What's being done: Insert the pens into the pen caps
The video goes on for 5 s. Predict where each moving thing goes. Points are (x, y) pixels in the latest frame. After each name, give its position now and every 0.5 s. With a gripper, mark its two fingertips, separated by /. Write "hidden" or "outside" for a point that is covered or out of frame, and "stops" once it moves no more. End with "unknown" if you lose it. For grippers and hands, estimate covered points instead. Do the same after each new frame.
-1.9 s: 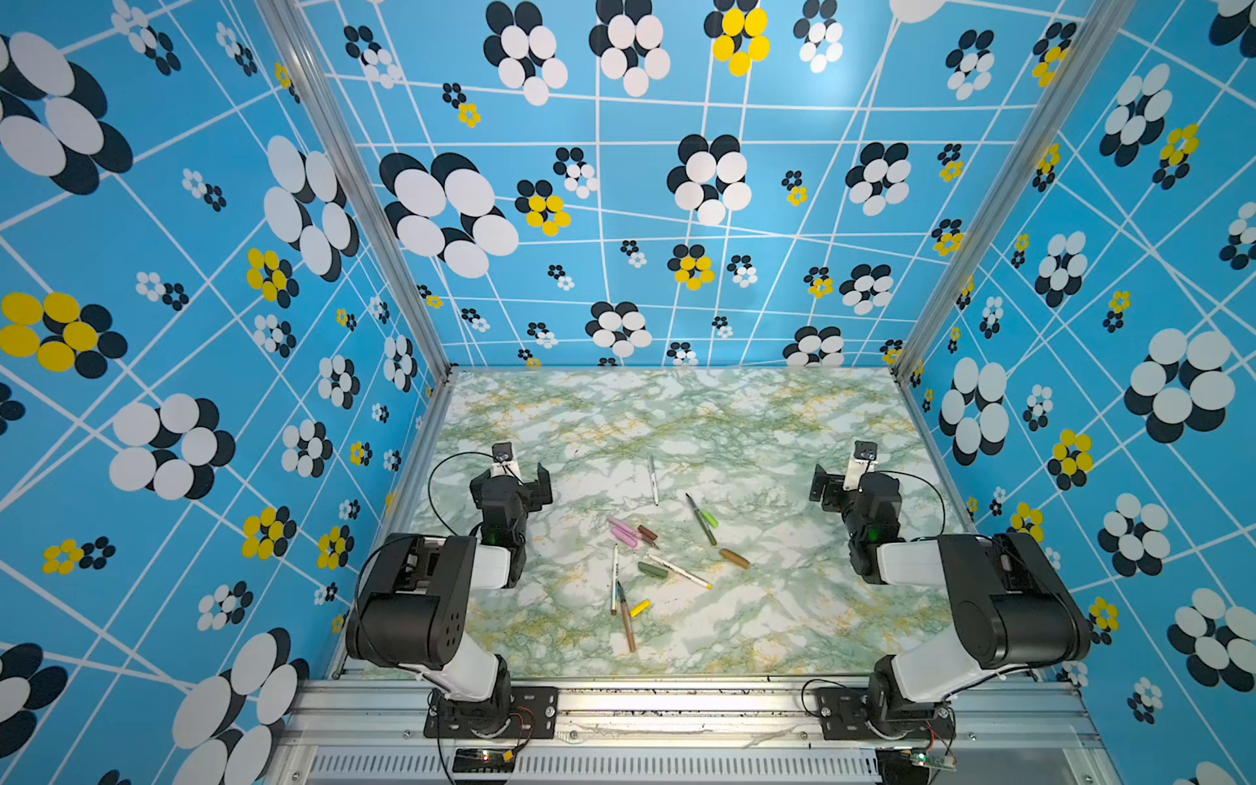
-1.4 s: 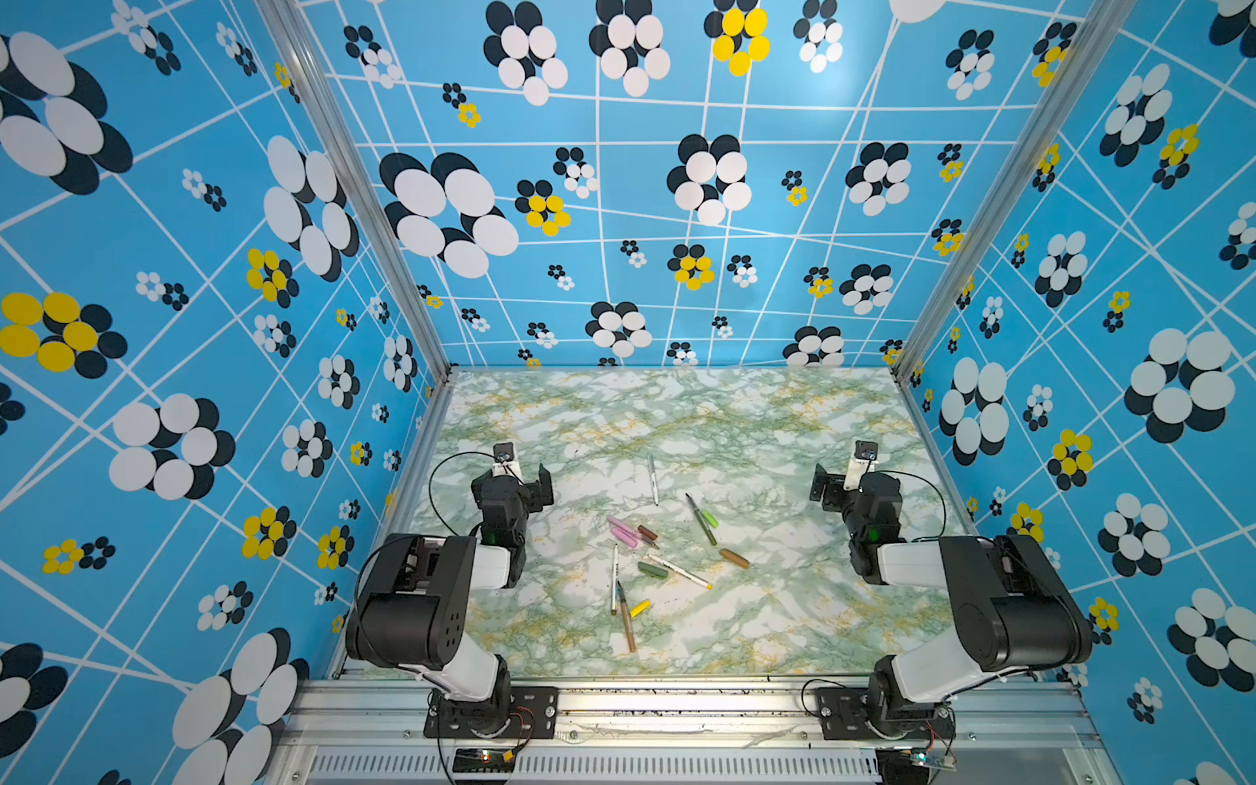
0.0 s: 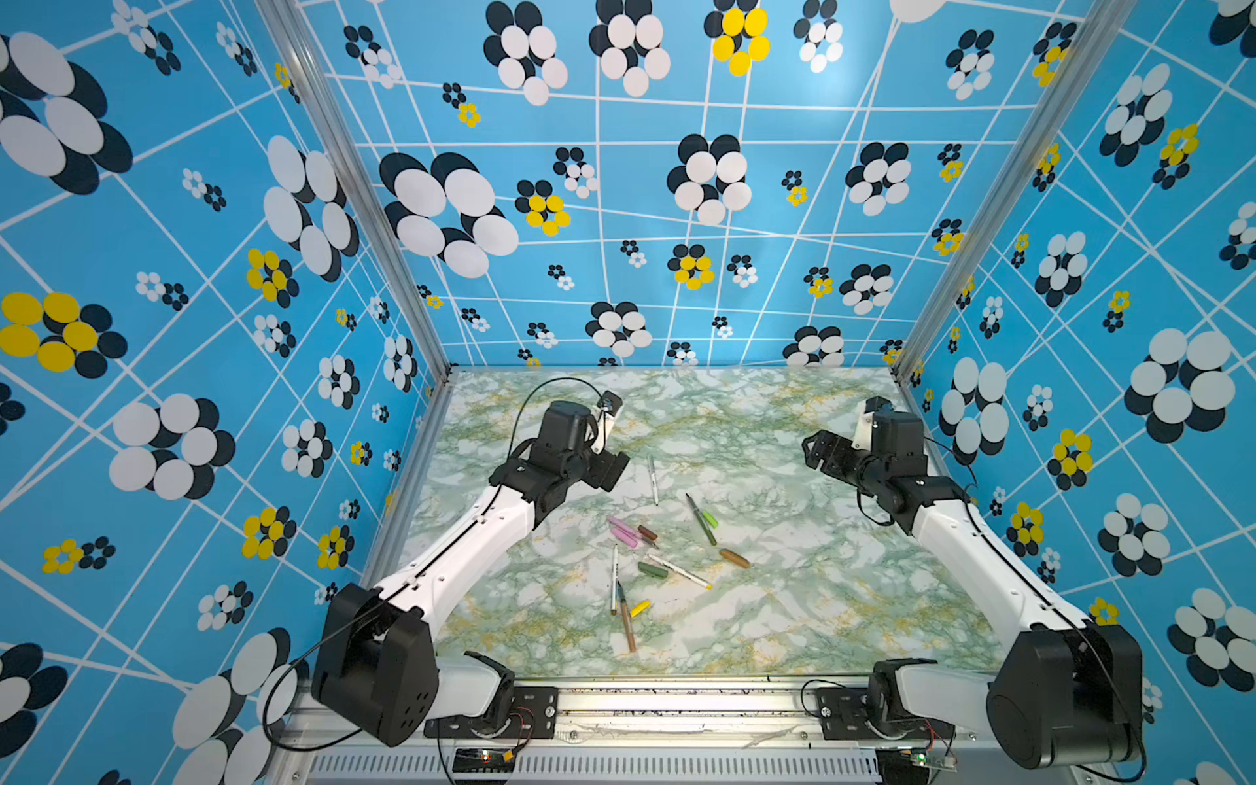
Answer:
white pen: (653, 481) (653, 481) (653, 481) (653, 481) (653, 481) (653, 481) (655, 481) (657, 476) (668, 459) (686, 450) (696, 448)
robot's left gripper: (584, 430)/(623, 456) (626, 443)/(649, 479) (641, 438)/(667, 456) (638, 470)/(659, 474) (642, 478)/(661, 480) (648, 481)/(658, 482) (653, 480)/(656, 480) (660, 478)/(663, 478) (670, 449)/(673, 449) (689, 449)/(692, 449) (696, 450)/(699, 450)
robot's right gripper: (805, 443)/(844, 459) (797, 454)/(835, 471) (798, 458)/(834, 475) (799, 458)/(834, 476) (799, 457)/(834, 474) (799, 458)/(832, 474) (799, 458)/(832, 475) (801, 454)/(834, 472) (792, 438)/(819, 459) (730, 416)/(751, 434) (701, 425)/(722, 438)

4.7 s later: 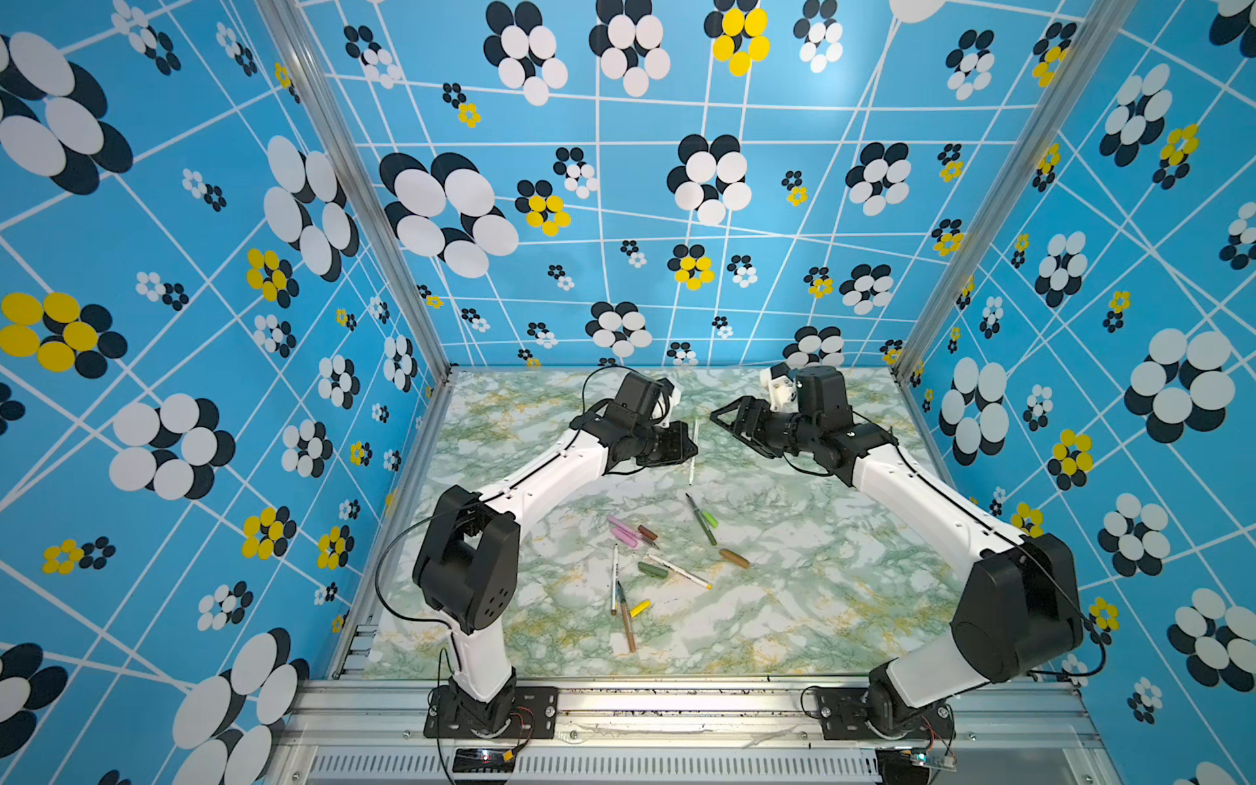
white pen: (695, 447) (696, 449) (700, 451) (701, 453) (702, 445) (704, 434) (701, 431) (695, 459) (677, 505) stops
robot's left gripper: (694, 452)/(696, 451) (698, 452)/(701, 452) (701, 454)/(704, 454) (701, 456)/(704, 455) (678, 447)/(699, 442) (672, 470)/(683, 448) (677, 460)/(681, 433) (651, 464)/(655, 438) (640, 474)/(649, 456) (658, 499)/(668, 484) (669, 513)/(678, 506)
robot's right gripper: (712, 416)/(733, 431) (697, 425)/(716, 436) (694, 427)/(708, 435) (696, 431)/(698, 433) (716, 412)/(719, 414) (716, 384)/(719, 386) (698, 419)/(701, 416) (675, 453)/(676, 448) (652, 527)/(650, 524) (655, 533)/(652, 530) (653, 537)/(651, 534)

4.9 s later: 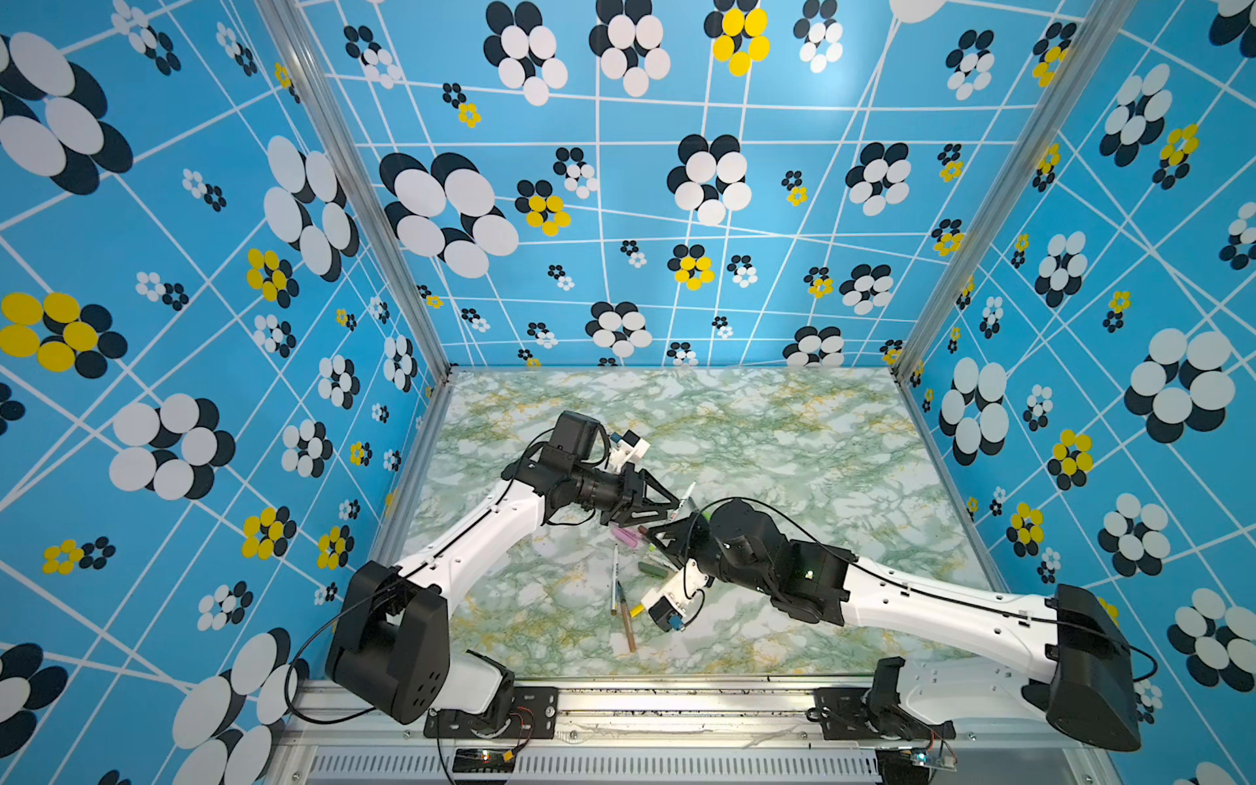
white pen: (677, 510) (677, 510) (675, 512) (670, 509) (667, 508) (665, 511) (662, 507) (657, 495) (649, 465) (648, 454) (651, 452)
robot's left gripper: (668, 514)/(678, 504) (674, 517)/(682, 511) (672, 519)/(682, 513) (653, 515)/(672, 507) (661, 521)/(679, 513) (672, 524)/(678, 522) (674, 522)/(677, 521) (672, 502)/(675, 500) (660, 464)/(663, 463) (662, 458)/(664, 458) (666, 454)/(669, 455)
robot's right gripper: (653, 536)/(650, 533) (653, 537)/(651, 534) (655, 539)/(652, 537) (654, 537)/(651, 534) (650, 534)/(648, 531) (649, 536)/(646, 533) (649, 535)/(646, 532) (659, 538)/(645, 521) (677, 500)/(693, 464) (700, 409)/(724, 412) (666, 420)/(684, 427)

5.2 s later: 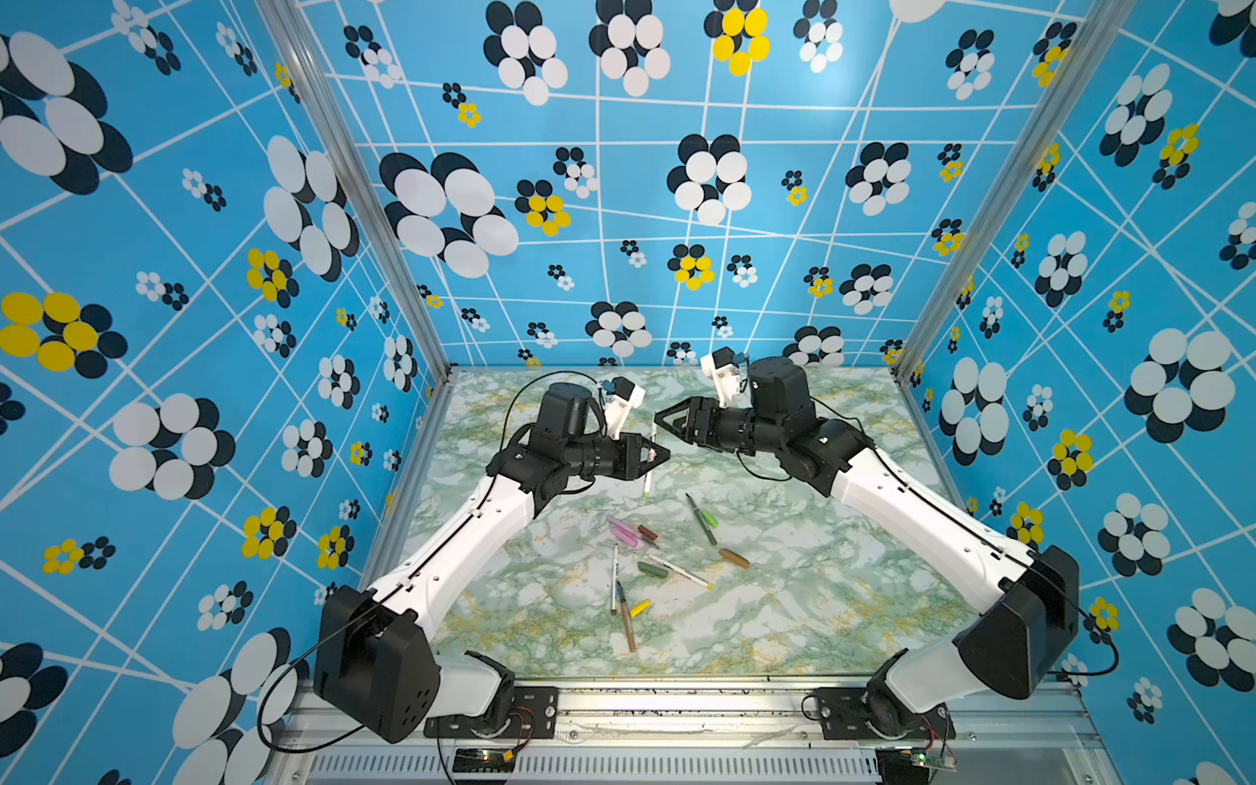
white pen: (652, 453) (653, 453) (653, 453) (656, 447) (654, 446) (655, 447) (647, 447) (640, 471) (644, 481) stops
robot's left gripper: (667, 455)/(669, 455) (670, 454)/(673, 455) (671, 455)/(674, 455) (667, 461)/(678, 461) (668, 460)/(676, 460) (672, 461)/(674, 461) (655, 467)/(658, 467) (646, 491)/(649, 491) (652, 501)/(655, 502) stops
robot's right gripper: (656, 418)/(673, 424) (647, 425)/(655, 428) (649, 427)/(652, 427) (652, 414)/(654, 414) (656, 417)/(658, 417) (657, 416)/(660, 417) (689, 426)/(706, 428) (703, 487)/(729, 491) (698, 506)/(722, 520) (693, 500)/(713, 517) (691, 511)/(712, 527)

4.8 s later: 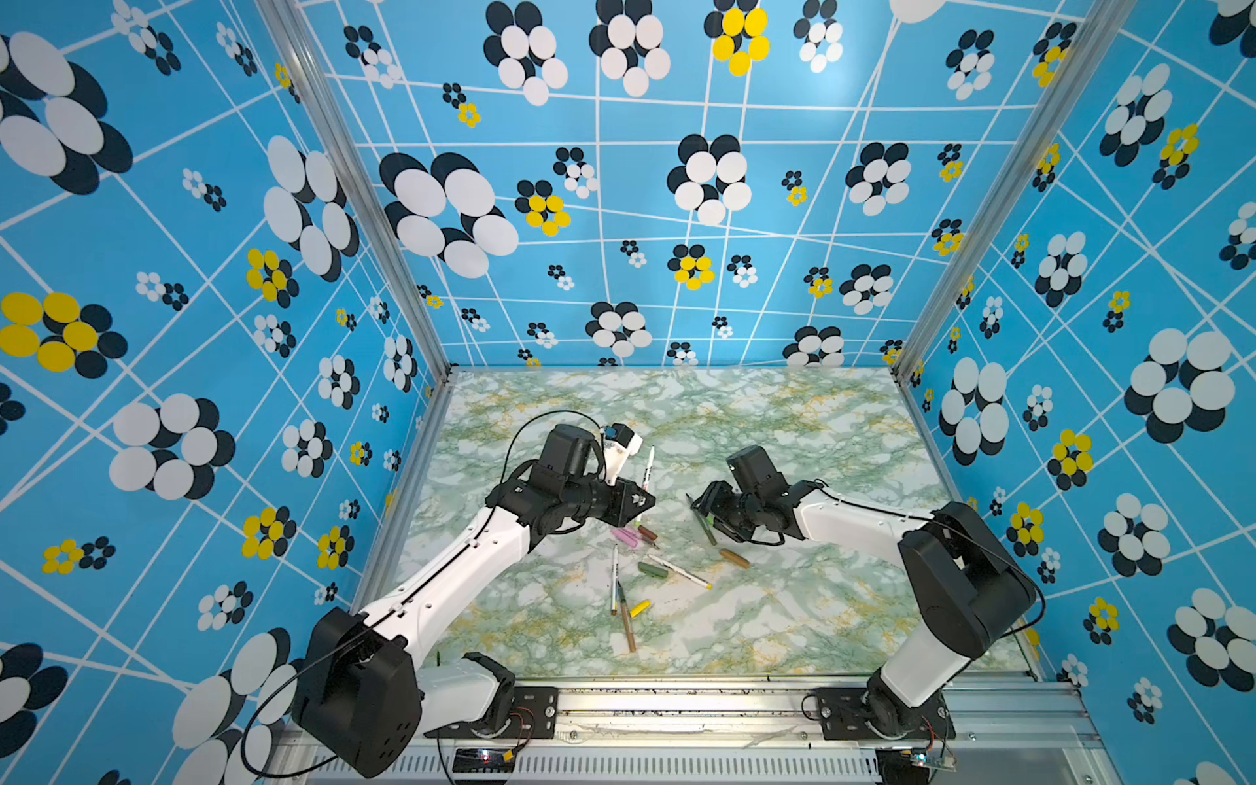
white pen: (644, 481) (645, 482) (646, 483) (646, 484) (647, 485) (649, 485) (652, 487) (665, 502) (685, 512) (693, 508) (695, 504)
light green pen cap: (709, 518) (709, 518) hidden hidden hidden hidden hidden hidden (722, 455) (712, 459) (705, 463)
robot's left gripper: (651, 501)/(654, 502) (652, 502)/(654, 503) (652, 503)/(655, 504) (652, 505)/(655, 506) (653, 505)/(656, 506) (653, 505)/(656, 506) (657, 507)/(660, 509) (667, 520)/(670, 521) (688, 533)/(691, 534) (695, 530)/(698, 531) (697, 526)/(701, 527)
robot's right gripper: (693, 506)/(714, 523) (689, 511)/(710, 527) (697, 506)/(717, 521) (701, 498)/(716, 509) (709, 502)/(718, 506) (710, 501)/(715, 504) (713, 501)/(717, 503) (727, 476)/(730, 477) (721, 444)/(724, 445) (710, 448)/(712, 450) (706, 454)/(708, 456)

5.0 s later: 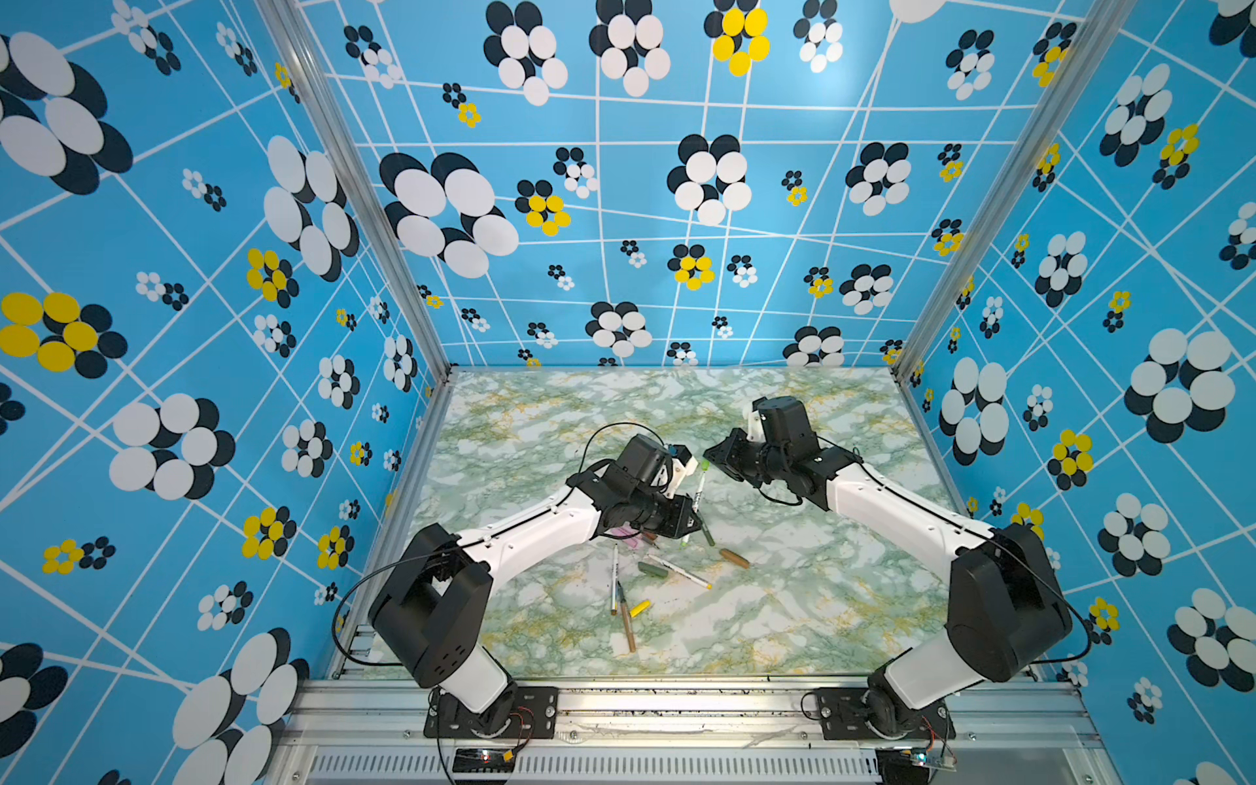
white pen: (695, 504) (695, 504) (695, 504) (695, 504) (695, 504) (695, 504) (695, 504) (692, 501) (692, 483) stops
robot's left gripper: (697, 526)/(701, 527) (697, 527)/(701, 528) (697, 527)/(701, 528) (697, 526)/(701, 527) (697, 527)/(701, 528) (698, 527)/(701, 528) (698, 524)/(701, 525) (696, 522)/(699, 522) (690, 508)/(694, 508) (697, 491)/(701, 492) (696, 503)/(700, 504)

